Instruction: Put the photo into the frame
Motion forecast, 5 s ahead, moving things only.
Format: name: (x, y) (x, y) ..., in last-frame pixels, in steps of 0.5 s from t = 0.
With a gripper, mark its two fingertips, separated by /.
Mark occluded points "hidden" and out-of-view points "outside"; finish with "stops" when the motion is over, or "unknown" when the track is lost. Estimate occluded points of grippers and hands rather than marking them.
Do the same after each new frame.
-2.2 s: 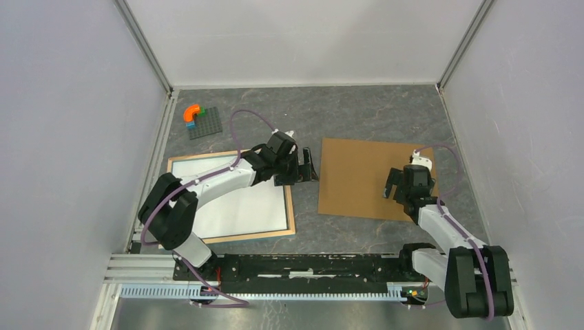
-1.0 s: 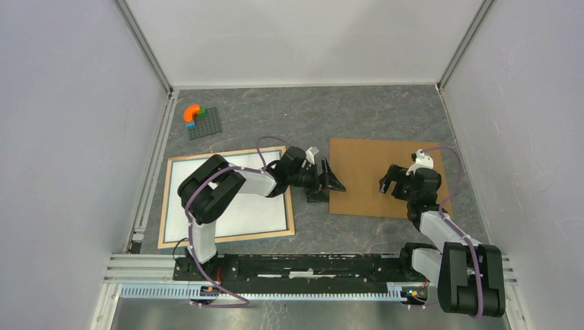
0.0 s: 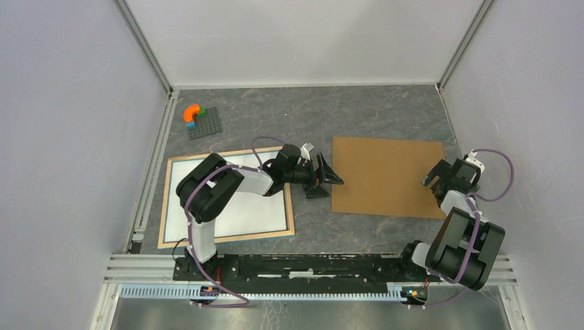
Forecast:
brown backing board: (390, 178) (390, 178) (388, 177) (378, 166) (379, 157) (368, 164) (358, 161) (336, 144) (307, 126) (317, 123) (333, 141)
robot's left gripper: (330, 194)/(343, 183) (325, 195)/(341, 185) (331, 195)/(346, 184) (324, 175)/(336, 166) (331, 164)/(337, 151) (331, 182)/(336, 167) (317, 177)/(318, 177) (297, 158)/(297, 158) (281, 121)/(281, 121) (309, 113)/(309, 113) (340, 147)/(340, 147)
robot's right gripper: (430, 182)/(451, 198) (435, 179)/(456, 195) (430, 178)/(450, 193) (412, 177)/(433, 188) (398, 172)/(418, 181) (390, 171)/(408, 179) (377, 174)/(396, 179) (367, 173)/(392, 174) (335, 98)/(363, 100) (334, 77)/(359, 89) (357, 115)/(376, 129)

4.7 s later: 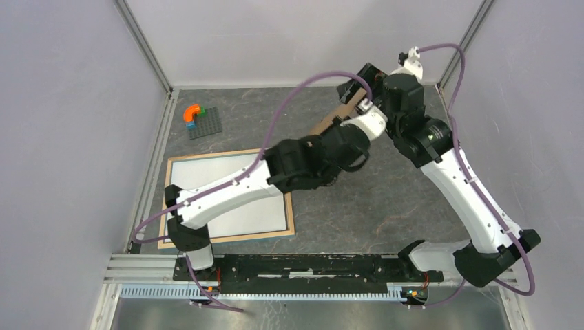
brown backing board: (336, 126) (331, 155) (335, 156) (338, 156) (340, 154) (342, 154) (339, 157) (337, 160) (339, 155) (336, 140) (317, 137)
wooden picture frame: (227, 196) (225, 195) (225, 195) (225, 195) (224, 194) (221, 195) (219, 196) (219, 196) (219, 196) (214, 197) (201, 199)
robot's left gripper: (334, 131)/(334, 131) (344, 158)/(344, 158) (343, 158)/(359, 179) (315, 138)/(344, 165) (270, 108)/(303, 122) (243, 111)/(275, 121) (264, 118)/(294, 130) (265, 118)/(294, 130) (266, 119)/(296, 130) (269, 122)/(297, 134) (265, 121)/(292, 134)
robot's right gripper: (341, 86)/(365, 100) (362, 127)/(374, 140) (365, 144)/(370, 151) (376, 141)/(382, 147) (375, 133)/(384, 136) (373, 127)/(380, 129) (367, 136)/(378, 144) (375, 143)/(384, 151) (384, 148)/(384, 148) (376, 124)/(376, 124) (362, 113)/(362, 113)

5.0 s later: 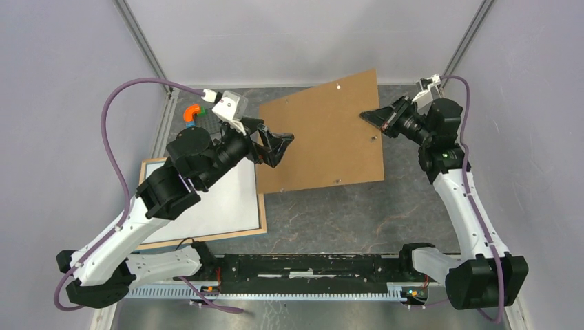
brown backing board: (319, 136) (278, 157) (233, 188) (213, 188) (209, 190) (207, 191) stops
robot's left gripper: (265, 121)/(292, 134) (259, 117)/(287, 129) (252, 113)/(281, 122) (229, 104)/(259, 108) (223, 103)/(254, 106) stops
robot's right gripper: (362, 114)/(362, 114) (310, 135)/(310, 135) (265, 161)/(265, 161) (250, 156)/(250, 156) (243, 164)/(243, 164) (239, 167)/(239, 167) (237, 166)/(237, 166) (239, 171)/(239, 171) (238, 177)/(242, 180) (237, 182)/(252, 179) (253, 183)/(268, 176)

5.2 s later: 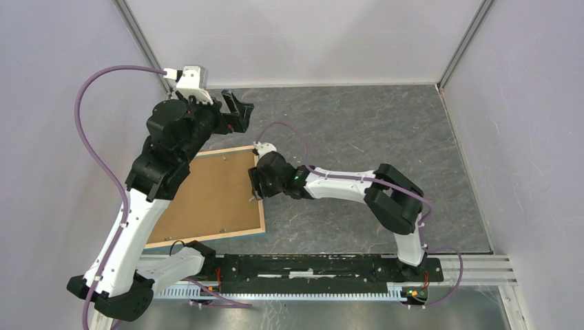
brown backing board: (207, 195) (211, 194) (264, 188) (301, 184) stops
wooden picture frame: (206, 196) (211, 194) (264, 188) (301, 184) stops
robot's left gripper: (223, 102)/(252, 104) (226, 102)/(254, 104) (233, 104)/(261, 106) (255, 134)/(280, 134) (232, 192)/(246, 190) (238, 203)/(244, 202) stops
robot's right gripper: (254, 191)/(268, 185) (264, 191)/(268, 189) (322, 183)/(325, 183) (364, 183)/(367, 182) (360, 186)/(379, 183) (351, 190)/(373, 189) (352, 188)/(370, 188) (355, 186)/(367, 187) (357, 190)/(366, 189) stops

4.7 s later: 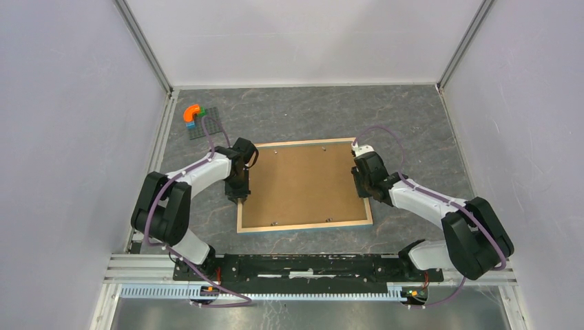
brown backing board: (303, 184) (303, 184) (303, 184) (302, 183) (302, 183) (302, 182) (304, 179) (311, 172) (314, 167) stops
wooden picture frame: (303, 184) (303, 184) (303, 184) (302, 183) (302, 183) (302, 182) (304, 179) (311, 172) (314, 167) stops
robot's left gripper: (238, 203)/(241, 202) (238, 202)/(241, 202) (238, 202)/(241, 202) (237, 201)/(240, 201) (237, 200)/(241, 200) (238, 200)/(241, 200) (238, 200)/(241, 200) (250, 157)/(264, 157) (242, 189)/(266, 184) (276, 216)/(292, 207) (290, 204)/(300, 194)
robot's right gripper: (360, 189)/(366, 188) (360, 189)/(366, 188) (359, 189)/(364, 188) (355, 194)/(366, 191) (362, 190)/(364, 189) (358, 192)/(367, 189) (353, 195)/(367, 191) (347, 208)/(364, 204) (351, 165)/(375, 160) (355, 134)/(377, 131) (355, 141)/(376, 140)

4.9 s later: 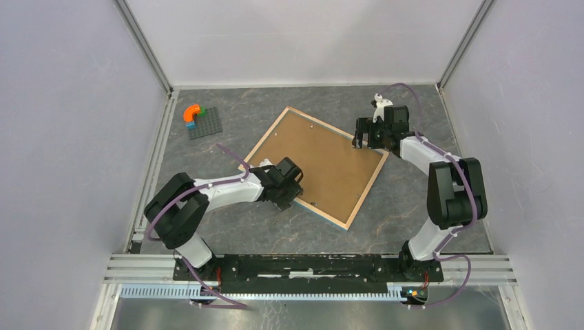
brown backing board: (314, 167) (314, 165) (296, 172) (298, 175) stops
wooden picture frame: (314, 167) (314, 165) (296, 172) (298, 175) stops
robot's left gripper: (289, 204)/(300, 194) (286, 196)/(293, 194) (255, 193)/(262, 193) (256, 195)/(262, 196) (256, 195)/(263, 197) (256, 195)/(263, 197) (256, 195)/(263, 197) (256, 195)/(263, 197) (259, 192)/(265, 194) (253, 186)/(258, 188) (243, 180)/(255, 184)
robot's right gripper: (354, 142)/(376, 141) (359, 146)/(381, 145) (352, 176)/(374, 173) (345, 174)/(367, 177) (342, 170)/(363, 174) (347, 172)/(359, 173) (348, 171)/(356, 170) (353, 171)/(354, 170) (350, 195)/(365, 192) (347, 205)/(366, 200) (346, 188)/(367, 182)

